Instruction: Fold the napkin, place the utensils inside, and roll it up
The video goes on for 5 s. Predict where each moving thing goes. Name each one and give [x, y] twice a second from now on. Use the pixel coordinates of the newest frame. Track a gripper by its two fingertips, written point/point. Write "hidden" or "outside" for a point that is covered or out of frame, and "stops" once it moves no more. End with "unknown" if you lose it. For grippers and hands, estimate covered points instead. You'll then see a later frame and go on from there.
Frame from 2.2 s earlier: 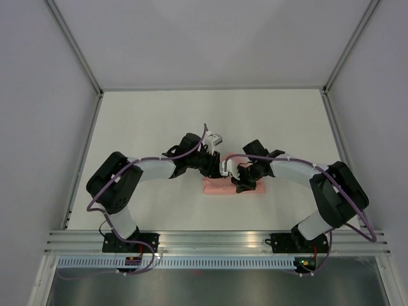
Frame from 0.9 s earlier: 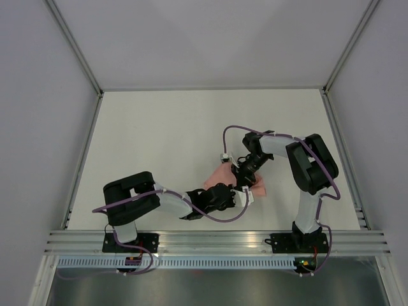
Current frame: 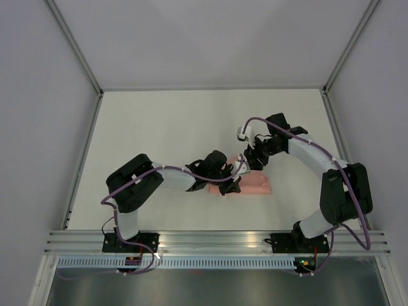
robot's left gripper: [239, 190]/[239, 190] [239, 189]/[239, 189] [240, 190]/[240, 190] [239, 191]/[239, 191] [231, 185]/[233, 187] [215, 168]/[219, 170] [221, 178]/[227, 185] [231, 183]/[236, 194] [236, 187]/[239, 199] [240, 194]/[240, 196] [242, 192]/[243, 194]
robot's right gripper: [245, 169]/[247, 160] [250, 182]/[252, 171] [241, 195]/[242, 183] [240, 194]/[240, 187] [238, 192]/[238, 188] [239, 190]/[239, 188] [239, 192]/[239, 191] [240, 196]/[240, 195] [241, 196]/[240, 195] [241, 196]/[241, 195] [242, 191]/[242, 185]

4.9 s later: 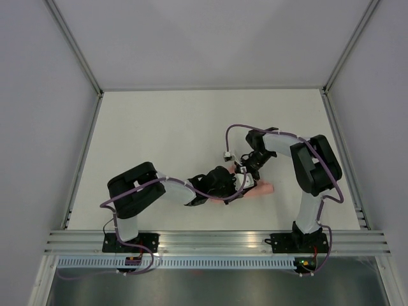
pink napkin: [242, 189] [241, 186] [240, 184] [239, 183] [238, 183] [237, 183] [237, 183] [237, 182] [237, 184] stops
robot's left gripper: [242, 193]/[243, 195] [241, 190]/[241, 192] [238, 187]/[239, 188] [239, 187]/[239, 188] [238, 188]/[239, 189] [227, 181]/[230, 184] [210, 166]/[214, 170] [221, 177]/[227, 185] [232, 180]/[236, 192] [237, 184]/[239, 190] [239, 187]/[240, 190]
robot's right gripper: [242, 193]/[242, 188] [247, 167]/[249, 160] [254, 184]/[256, 172] [243, 195]/[244, 181] [240, 190]/[240, 185] [239, 189]/[239, 186] [240, 187]/[239, 184] [239, 187]/[239, 185] [239, 189]/[239, 187] stops

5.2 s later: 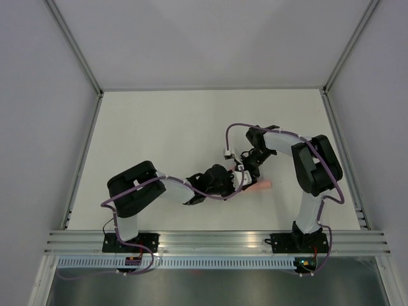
robot's left gripper: [240, 187]/[241, 190] [241, 187]/[241, 190] [240, 186]/[240, 188] [239, 186]/[240, 187] [238, 187]/[239, 188] [233, 182]/[235, 185] [216, 168]/[220, 171] [224, 182]/[229, 189] [231, 178]/[236, 189] [236, 185]/[236, 186] [241, 186]/[241, 186]
robot's right gripper: [242, 189]/[242, 183] [252, 174]/[252, 167] [258, 181]/[260, 169] [244, 191]/[244, 178] [240, 189]/[240, 184] [238, 188]/[238, 184] [240, 187]/[239, 185] [241, 187]/[241, 185] [241, 187]/[240, 185] [241, 187]/[241, 185] [244, 186]/[244, 180]

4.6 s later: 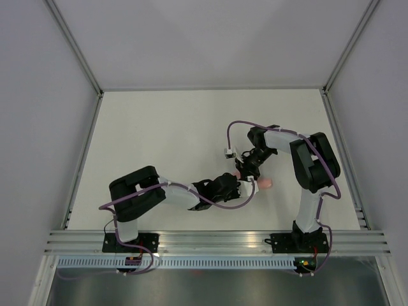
pink napkin: [241, 184] [246, 185] [248, 184] [249, 183] [249, 183] [246, 184] [242, 184] [242, 185] [243, 188] [244, 191] [247, 192]
robot's left gripper: [237, 186]/[237, 186] [243, 186]/[243, 186] [245, 187]/[245, 187] [244, 185]/[245, 185] [244, 185]/[244, 185] [241, 185]/[243, 187] [229, 180]/[232, 183] [218, 173]/[221, 177] [232, 183]/[235, 190] [238, 187]/[239, 195] [241, 190]/[242, 195]
robot's right gripper: [242, 187]/[241, 185] [246, 182]/[246, 175] [258, 162]/[261, 154] [258, 179]/[261, 167] [248, 191]/[249, 179] [245, 187]/[245, 181] [241, 186]/[241, 183] [241, 187]/[241, 184] [241, 190]/[240, 189] [242, 194]/[241, 192] [244, 194]/[244, 193]

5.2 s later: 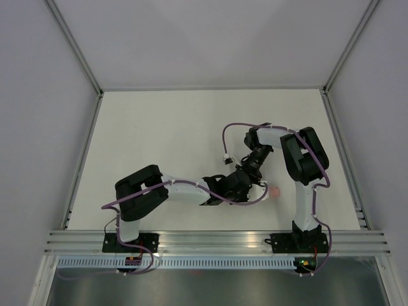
pink napkin: [249, 193] [251, 192] [251, 182] [244, 167] [235, 157] [232, 154] [230, 155] [229, 156] stops
robot's left gripper: [244, 192]/[244, 196] [246, 190]/[246, 194] [248, 182]/[249, 186] [238, 166]/[240, 169] [228, 158]/[231, 159] [227, 158]/[230, 158] stops
robot's right gripper: [247, 195]/[247, 192] [247, 175]/[248, 170] [260, 146]/[264, 141] [283, 132]/[290, 128] [290, 135]/[299, 129] [287, 139]/[296, 134] [286, 143]/[295, 138] [286, 145]/[294, 140] [286, 147]/[293, 143] [281, 150]/[285, 147] [253, 151]/[256, 151]

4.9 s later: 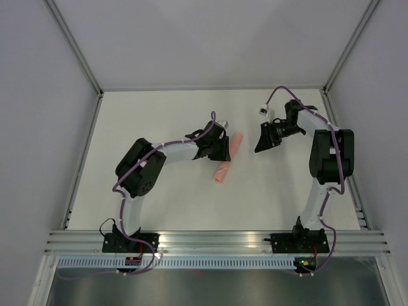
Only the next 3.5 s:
robot's left gripper: [225, 160]/[230, 160] [225, 160]/[230, 161] [225, 161]/[231, 162] [224, 162]/[231, 163] [218, 165]/[226, 166] [215, 157]/[224, 158] [216, 156]/[224, 158] [206, 148]/[216, 150]
robot's right gripper: [255, 151]/[257, 150] [236, 145]/[238, 145] [227, 142]/[229, 143] [227, 145]/[229, 146] [228, 145]/[229, 145] [228, 143]/[229, 144] [223, 125]/[226, 126] [267, 103]/[271, 103]

